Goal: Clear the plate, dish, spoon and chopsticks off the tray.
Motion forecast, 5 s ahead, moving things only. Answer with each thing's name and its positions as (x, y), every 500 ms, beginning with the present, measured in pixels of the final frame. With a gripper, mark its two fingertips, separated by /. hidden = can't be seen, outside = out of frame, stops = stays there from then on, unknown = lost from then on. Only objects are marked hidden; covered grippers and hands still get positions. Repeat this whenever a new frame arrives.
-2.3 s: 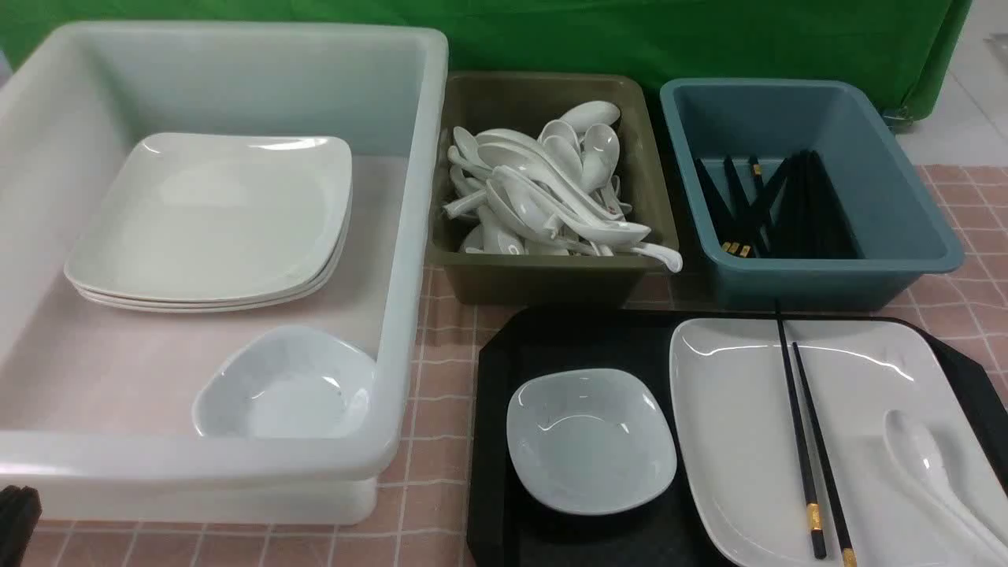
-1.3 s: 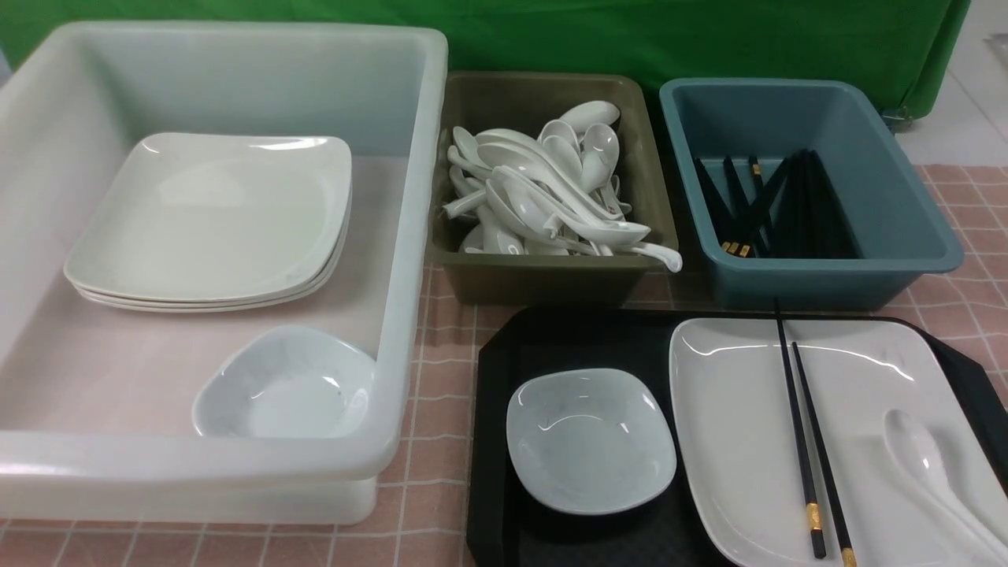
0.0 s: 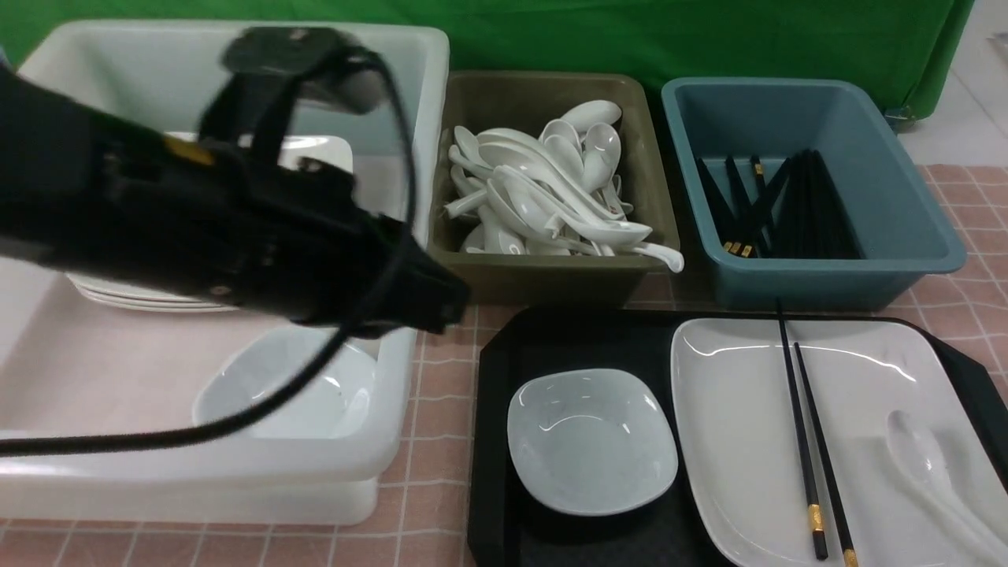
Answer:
white ceramic spoon: (937, 477) (937, 477) (927, 447) (844, 305) (641, 197) hidden hidden (534, 172) (534, 172) (534, 172) hidden
black chopstick with gold band: (800, 433) (800, 433) (800, 433) (800, 433) (800, 433) (800, 433) (800, 433) (804, 435) (829, 440) (842, 444) (813, 375)
black chopstick with gold band: (825, 463) (825, 463) (825, 463) (825, 463) (825, 463) (825, 463) (825, 463) (827, 464) (847, 466) (866, 471) (852, 433)
robot's left gripper: (460, 302)/(460, 302) (744, 443)/(745, 443) (739, 433)/(740, 434) (617, 275)/(617, 275) (470, 185)/(471, 185) (494, 196)/(495, 197) (596, 374)/(597, 375) (648, 476)/(648, 477) (648, 480)/(649, 481) (663, 460)/(664, 461) (690, 340)/(692, 341)
robot's right gripper: outside (952, 416)/(981, 413) (903, 450)/(932, 446) (799, 199)/(825, 196) (590, 55)/(615, 58) (630, 27)/(649, 27) (809, 213)/(855, 205) (752, 413)/(817, 401) (782, 414)/(793, 412) (830, 389)/(841, 386) (786, 331)/(797, 329)

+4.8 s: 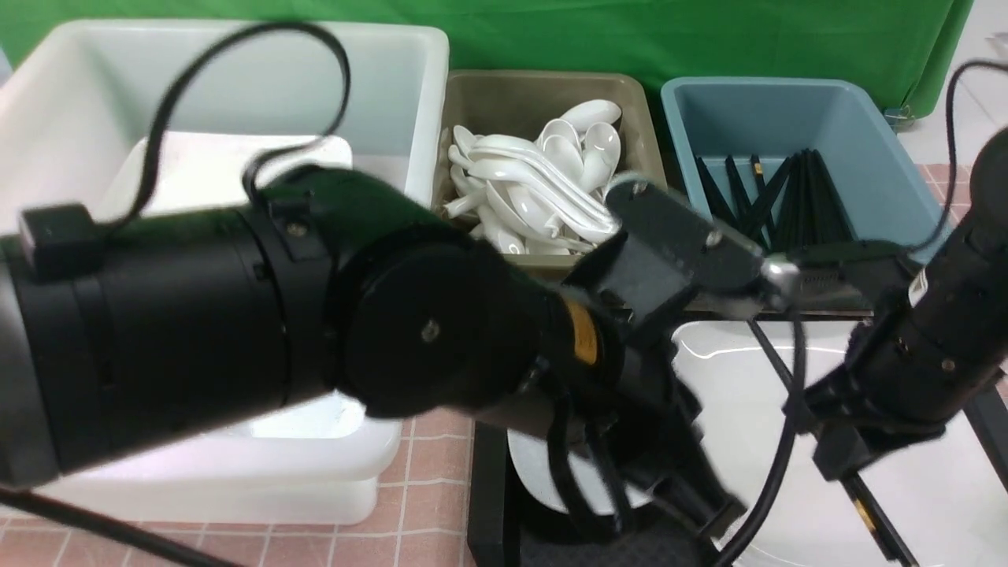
black chopstick with gold band: (822, 443) (808, 264) (795, 169) (774, 202) (767, 204) stops
black chopstick with gold band: (854, 476) (835, 325) (801, 203) (782, 213) stops
small white dish: (592, 441) (592, 441) (592, 441) (592, 441) (592, 441) (592, 441) (592, 441) (592, 441) (592, 441) (592, 456) (498, 381)
robot's left gripper: (682, 439)/(683, 440) (636, 267)/(638, 268) (646, 275)/(648, 276) (665, 221)/(666, 222) (659, 241)/(660, 241) (642, 278)/(644, 279) (565, 384)/(566, 385) (547, 368)/(548, 370) (534, 354)/(571, 395) (528, 406)/(557, 439) (582, 329)/(585, 331)
robot's right gripper: (798, 387)/(809, 384) (816, 211)/(825, 215) (809, 186)/(814, 194) (784, 197)/(787, 207) (806, 150)/(818, 197) outside outside outside outside outside outside

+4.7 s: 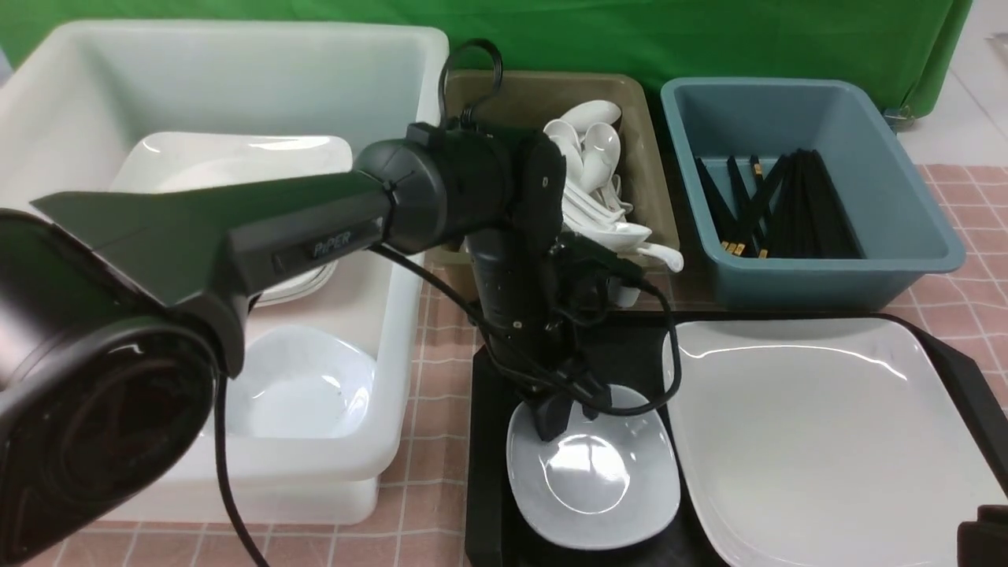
small white dish: (592, 466) (436, 324) (308, 224) (298, 297) (287, 370) (285, 384) stops
white square plate: (833, 447) (833, 447) (833, 447) (833, 447) (833, 447) (833, 447) (833, 447) (825, 446) (793, 432) (701, 328) (433, 71)
robot's left gripper: (538, 420)/(549, 431) (581, 201)/(584, 202) (211, 255)/(214, 255) (183, 360)/(201, 359) (301, 163)/(323, 164) (648, 338)/(671, 346) (651, 348)/(711, 367) (679, 354)/(698, 359) (690, 283)/(695, 285) (638, 144)/(643, 146) outside
robot's right gripper: outside (995, 210)/(999, 208) (781, 151)/(784, 147) (578, 202)/(581, 198) (914, 157)/(919, 153) outside outside outside outside outside (908, 90)/(912, 87)

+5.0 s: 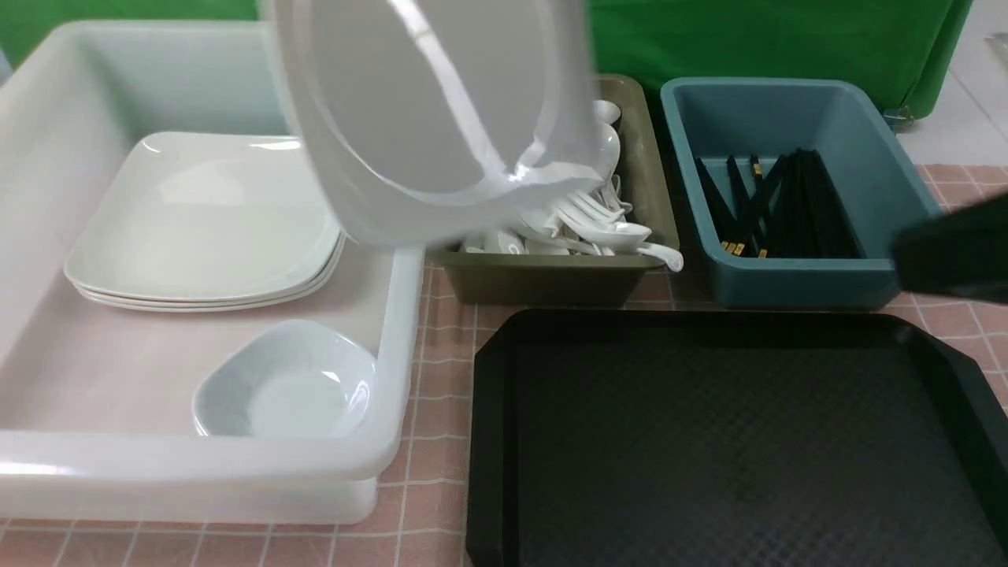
white square plate: (433, 71) (134, 35) (176, 154) (191, 181) (214, 211) stops
robot's left gripper: outside outside (21, 133)/(25, 129) (30, 207)/(65, 185) (7, 131)/(59, 110) outside (44, 338)/(44, 338) (50, 391)/(52, 391) (50, 391)/(52, 391) outside (33, 504)/(35, 504)
robot's right gripper: (908, 90)/(912, 87) (563, 70)/(567, 67) (533, 98)/(537, 94) (537, 108)/(540, 105) (645, 33)/(649, 30) outside outside outside outside outside outside

